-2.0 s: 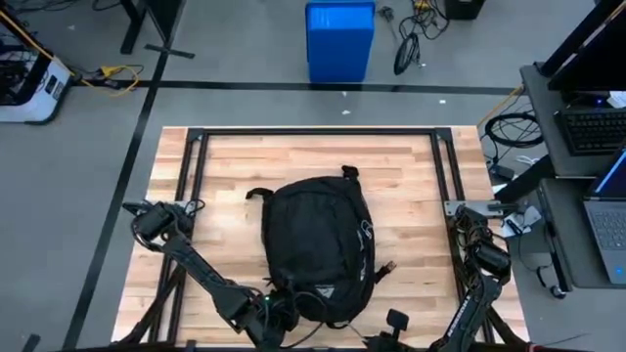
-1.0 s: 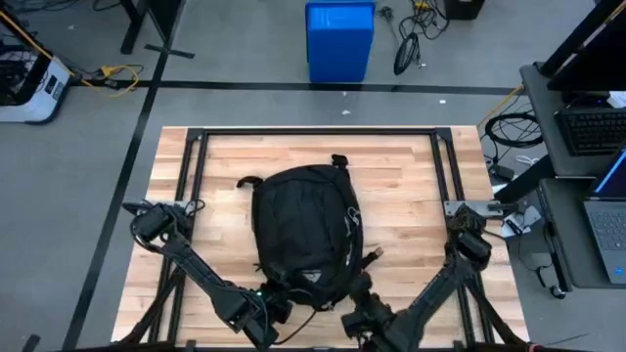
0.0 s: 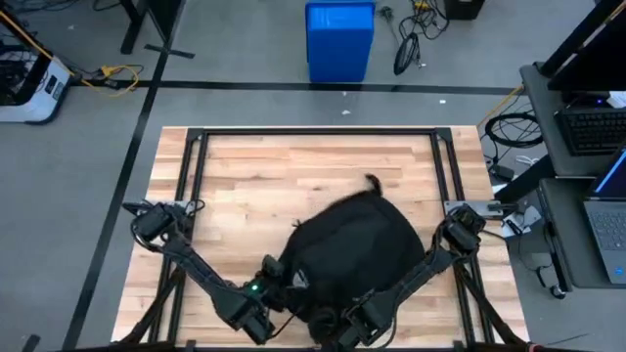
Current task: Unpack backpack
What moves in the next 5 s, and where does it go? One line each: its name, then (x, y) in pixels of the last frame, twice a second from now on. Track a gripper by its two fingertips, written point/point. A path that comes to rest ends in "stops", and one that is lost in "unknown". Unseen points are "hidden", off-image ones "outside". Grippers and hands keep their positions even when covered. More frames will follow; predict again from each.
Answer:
left gripper: (297, 287)/(298, 291) (291, 298)/(295, 306) (307, 296)/(314, 304) (324, 294)/(333, 302) (350, 290)/(357, 300) (365, 282)/(369, 294) (369, 285)/(371, 294) stops
right gripper: (314, 309)/(311, 313) (315, 301)/(311, 307) (339, 302)/(334, 311) (362, 302)/(357, 314) (402, 312)/(397, 324) (404, 310)/(399, 322) (388, 306)/(383, 317) (381, 301)/(375, 311) (381, 298)/(375, 307) stops

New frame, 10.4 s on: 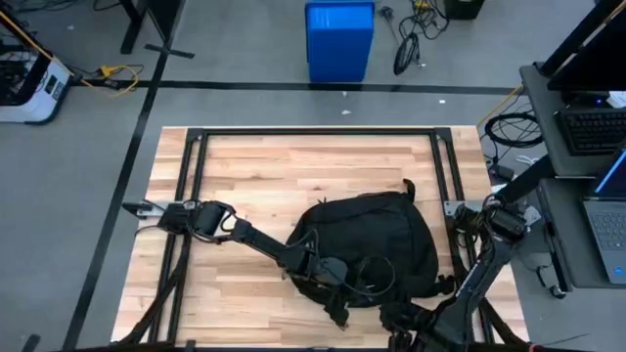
black backpack: (363, 250) (363, 250) (369, 247) (372, 246) (371, 247) (367, 254) (366, 256) (373, 255) stops
left gripper: (366, 284)/(367, 287) (366, 284)/(367, 287) (367, 283)/(368, 287) (351, 290)/(353, 294) (329, 298)/(331, 302) (311, 309)/(312, 313) (299, 312)/(300, 317) (290, 307)/(295, 321) (289, 280)/(294, 296) (311, 271)/(310, 288) (312, 270)/(309, 287)
right gripper: (384, 300)/(378, 310) (373, 296)/(368, 303) (376, 290)/(373, 295) (381, 287)/(378, 291) (382, 288)/(379, 292) (385, 290)/(382, 294) (388, 290)/(385, 294) (394, 288)/(391, 292) (398, 287)/(396, 291) stops

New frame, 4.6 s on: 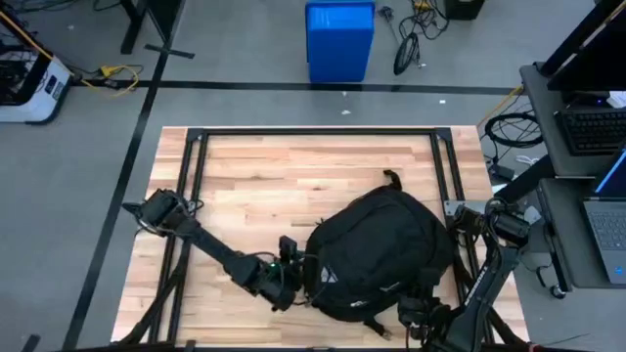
black backpack: (378, 254) (378, 254) (378, 254) (378, 256) (381, 257) (384, 254) (382, 249) (378, 249) (367, 231) (334, 219) (319, 219)
left gripper: (315, 269)/(313, 286) (311, 270)/(308, 287) (310, 286)/(304, 297) (313, 292)/(309, 299) (316, 290)/(314, 295) (319, 280)/(317, 285) (319, 276)/(317, 281) (317, 277)/(315, 282) (311, 274)/(307, 284) (298, 275)/(294, 286) (296, 275)/(294, 283)
right gripper: (401, 289)/(398, 293) (401, 289)/(398, 293) (401, 289)/(398, 293) (402, 291)/(399, 295) (400, 293)/(396, 298) (388, 298)/(383, 305) (362, 313)/(357, 322) (347, 303)/(341, 310) (345, 284)/(338, 289) (336, 265)/(330, 268) (326, 259)/(321, 262)

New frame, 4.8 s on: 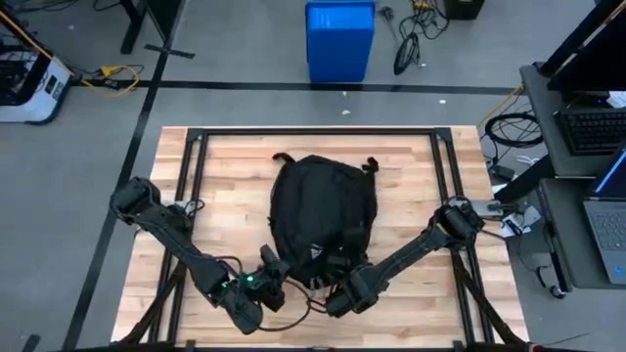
black backpack: (323, 220) (314, 218) (322, 204) (322, 199) (320, 204) stops
left gripper: (296, 277)/(292, 286) (296, 273)/(295, 279) (303, 257)/(302, 263) (306, 252)/(306, 258) (299, 253)/(300, 261) (285, 247)/(286, 252) (265, 230)/(266, 233) (258, 231)/(258, 233) (264, 235)/(264, 238) (269, 235)/(269, 238) (271, 233)/(271, 236)
right gripper: (331, 261)/(325, 264) (320, 255)/(316, 260) (325, 243)/(320, 248) (326, 238)/(321, 243) (332, 246)/(328, 251) (349, 243)/(348, 249) (383, 230)/(382, 233) (405, 236)/(405, 239) (400, 237)/(400, 239) (385, 234)/(385, 236) (377, 224)/(377, 225)

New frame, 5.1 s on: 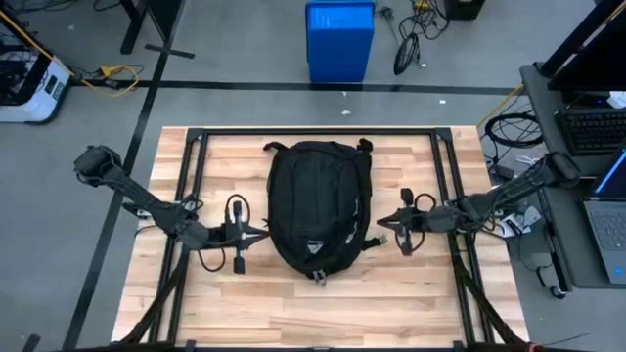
left gripper: (271, 233)/(271, 236) (269, 225)/(269, 230) (275, 219)/(275, 223) (276, 215)/(276, 218) (272, 216)/(272, 218) (265, 215)/(265, 218) (257, 214)/(257, 216) (248, 214)/(248, 216) stops
right gripper: (376, 221)/(376, 223) (381, 219)/(381, 221) (384, 220)/(384, 222) (385, 220)/(385, 222) (385, 216)/(385, 218) (387, 213)/(387, 216) (389, 213)/(389, 215) (389, 213)/(389, 215) (391, 213)/(391, 215) stops

